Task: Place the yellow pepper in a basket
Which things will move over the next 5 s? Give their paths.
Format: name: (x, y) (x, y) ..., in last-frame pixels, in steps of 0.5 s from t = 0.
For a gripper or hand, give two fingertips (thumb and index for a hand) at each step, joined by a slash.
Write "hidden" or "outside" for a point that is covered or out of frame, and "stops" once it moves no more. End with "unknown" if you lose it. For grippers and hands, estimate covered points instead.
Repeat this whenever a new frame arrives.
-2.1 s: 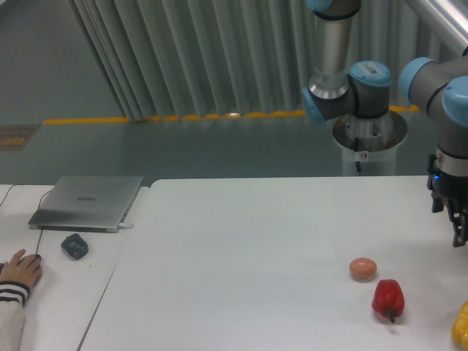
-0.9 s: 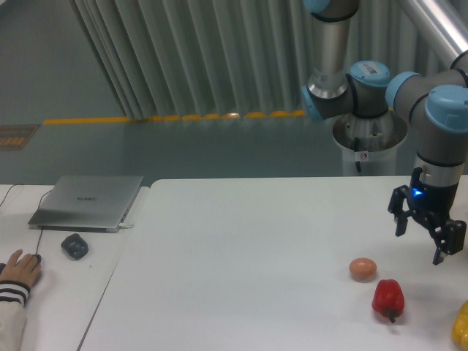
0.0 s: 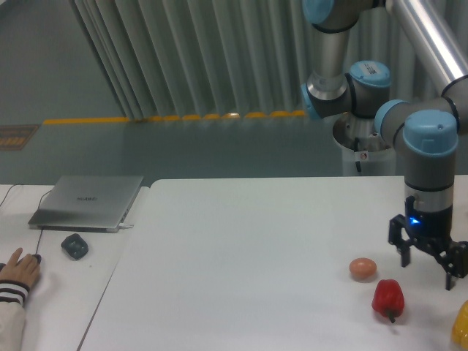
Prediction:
yellow pepper: (466, 325) (466, 325) (466, 325) (465, 323) (462, 320) (456, 302) (456, 273) hidden hidden hidden hidden
human hand: (1, 265)/(20, 249) (1, 265)/(21, 249) (1, 265)/(21, 249) (7, 268)/(24, 252) (8, 269)/(26, 254) (2, 273)/(8, 258) outside outside outside outside outside
gripper: (448, 284)/(405, 264) outside/(454, 286) outside/(455, 300) outside/(453, 300) outside/(454, 303) outside/(452, 299) outside/(450, 259) outside outside outside outside

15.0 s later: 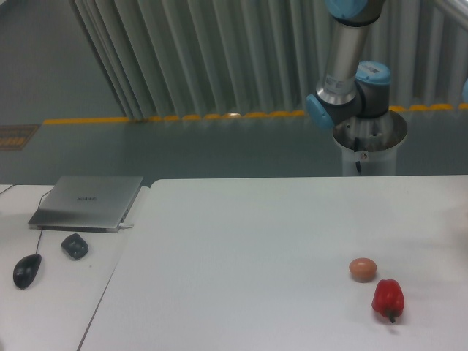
gripper: outside outside outside outside outside outside outside outside outside outside outside/(465, 209)

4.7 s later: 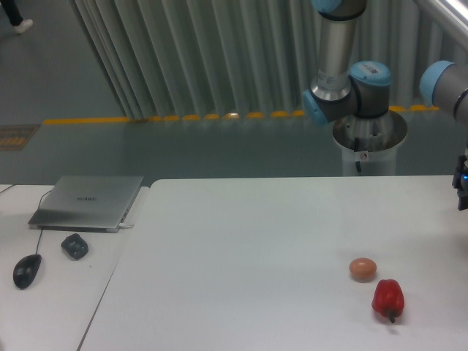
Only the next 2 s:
human hand: outside outside (0, 265)/(3, 252) (0, 266)/(6, 252) (0, 268)/(12, 252)
gripper: outside/(464, 210) outside/(463, 203) outside/(455, 186) outside/(452, 187) outside/(446, 189)

